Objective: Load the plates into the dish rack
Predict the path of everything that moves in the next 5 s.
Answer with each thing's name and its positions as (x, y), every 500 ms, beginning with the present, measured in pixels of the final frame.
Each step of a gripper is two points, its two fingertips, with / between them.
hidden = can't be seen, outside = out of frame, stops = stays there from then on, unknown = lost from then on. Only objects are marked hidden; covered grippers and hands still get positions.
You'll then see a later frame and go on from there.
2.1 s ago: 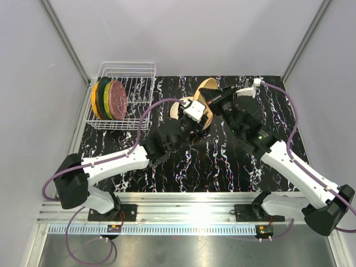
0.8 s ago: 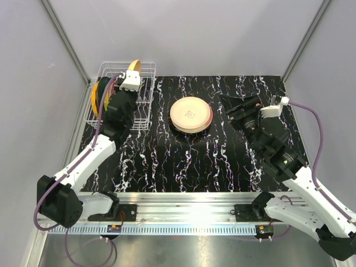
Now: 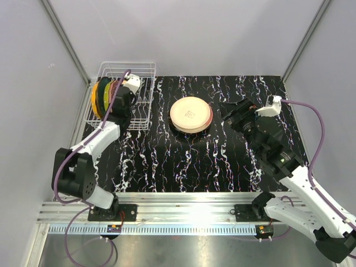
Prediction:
cream plate with small drawing: (190, 113) (190, 113) (190, 113) (190, 113) (190, 113) (190, 113) (189, 113) (187, 112) (183, 110) (181, 112) (178, 116)
robot's left gripper: (116, 95)/(119, 95) (116, 94)/(119, 95) (109, 96)/(120, 97) (100, 90)/(122, 88) (124, 107)/(145, 110) (124, 105)/(146, 109) (124, 105)/(147, 110) (124, 106)/(146, 110) (124, 106)/(146, 111) (131, 108)/(152, 112) (153, 114)/(169, 118)
robot's right gripper: (221, 103)/(233, 111) (222, 104)/(234, 113) (220, 106)/(231, 114) (215, 110)/(224, 116) (198, 112)/(210, 114) (206, 114)/(214, 116) (204, 115)/(211, 117) (206, 117)/(207, 117) (203, 112)/(203, 112) (205, 119)/(205, 119) (197, 120)/(197, 120)

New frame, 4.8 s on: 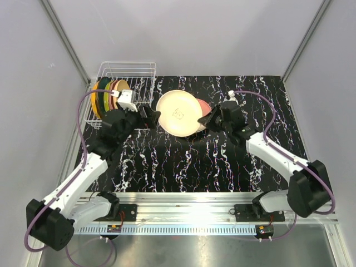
cream plate with small drawing: (179, 113) (177, 120) (175, 123) (163, 117) (137, 97) (130, 98) stops
robot's left gripper: (142, 109)/(160, 112) (160, 115)/(172, 119) (163, 115)/(165, 115) (151, 111)/(153, 111) (125, 89)/(127, 89) (118, 86)/(121, 87) (120, 89)/(122, 90) (121, 92)/(125, 93) (119, 94)/(132, 97) (94, 82)/(118, 79) (121, 93)/(144, 95)
robot's right gripper: (200, 120)/(200, 120) (197, 125)/(197, 125) (191, 126)/(196, 127) (195, 130)/(206, 135) (203, 144)/(214, 147) (206, 146)/(217, 148) (206, 147)/(218, 149) (205, 149)/(218, 151) (205, 149)/(218, 152) (206, 147)/(218, 151) (216, 121)/(224, 126)

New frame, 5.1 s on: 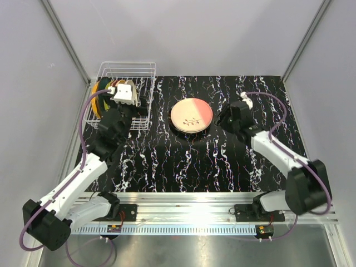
robot's left gripper: (122, 93)/(145, 95) (128, 95)/(149, 97) (130, 95)/(151, 98) (131, 96)/(152, 98) (131, 95)/(152, 98) (130, 96)/(151, 98) (130, 96)/(151, 99) (133, 98)/(153, 100) stops
robot's right gripper: (215, 120)/(223, 124) (209, 113)/(214, 115) (211, 117)/(214, 118) (211, 115)/(213, 116) (211, 116)/(213, 117) (211, 117)/(211, 117) (212, 116)/(212, 116) (215, 116)/(215, 116) (217, 124)/(217, 124) stops

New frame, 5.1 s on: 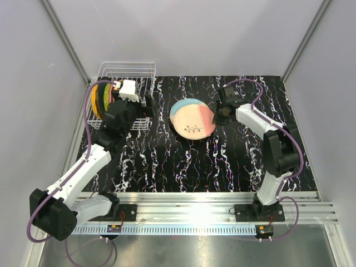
robot's left gripper: (134, 97)/(154, 100) (134, 97)/(154, 100) (143, 103)/(162, 103) (160, 123)/(176, 120) (168, 143)/(182, 137) (177, 141)/(189, 134) (182, 138)/(192, 131) (186, 137)/(192, 131) (187, 135)/(190, 132) (188, 134)/(189, 132) (185, 132)/(186, 131)
robot's right gripper: (214, 123)/(216, 124) (210, 122)/(218, 124) (217, 119)/(230, 122) (226, 134)/(239, 139) (229, 140)/(241, 145) (231, 140)/(245, 145) (231, 140)/(245, 145) stops

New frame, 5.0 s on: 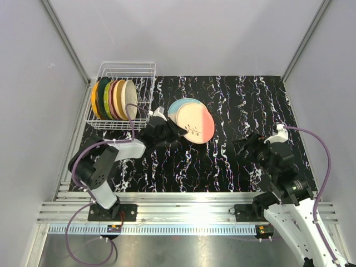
pink and cream plate: (195, 123) (193, 125) (187, 130) (166, 116) (140, 95) (130, 95) (131, 97) (132, 98) stops
robot's left gripper: (185, 132)/(186, 131) (183, 127)/(185, 127) (180, 122)/(181, 123) (159, 109)/(162, 110) (126, 81)/(129, 82) (128, 85)/(130, 85) (132, 87)/(134, 88) (130, 87)/(133, 88) (131, 93)/(133, 94) (119, 90)/(133, 91) (116, 91)/(131, 90)
robot's right gripper: (234, 141)/(247, 146) (235, 140)/(248, 145) (235, 140)/(248, 146) (233, 140)/(246, 146) (232, 138)/(244, 144) (229, 136)/(242, 141) (225, 135)/(239, 140) (224, 135)/(237, 141) (224, 137)/(237, 142) (226, 140)/(240, 145) (225, 141)/(237, 146)

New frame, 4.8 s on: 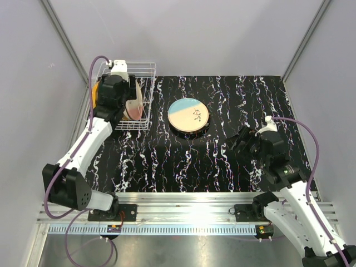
blue and cream plate: (188, 115) (188, 115) (188, 115) (188, 115) (188, 115) (188, 115) (187, 115) (192, 119) (195, 123) stops
robot's left gripper: (114, 87)/(130, 87) (123, 94)/(141, 93) (127, 108)/(147, 108) stops
robot's right gripper: (226, 140)/(239, 145) (221, 139)/(234, 145) (212, 122)/(219, 125) (206, 116)/(211, 117) (206, 119)/(209, 120) (205, 119)/(208, 120) (207, 121)/(207, 121) (212, 122)/(212, 122) (215, 128)/(215, 128) stops

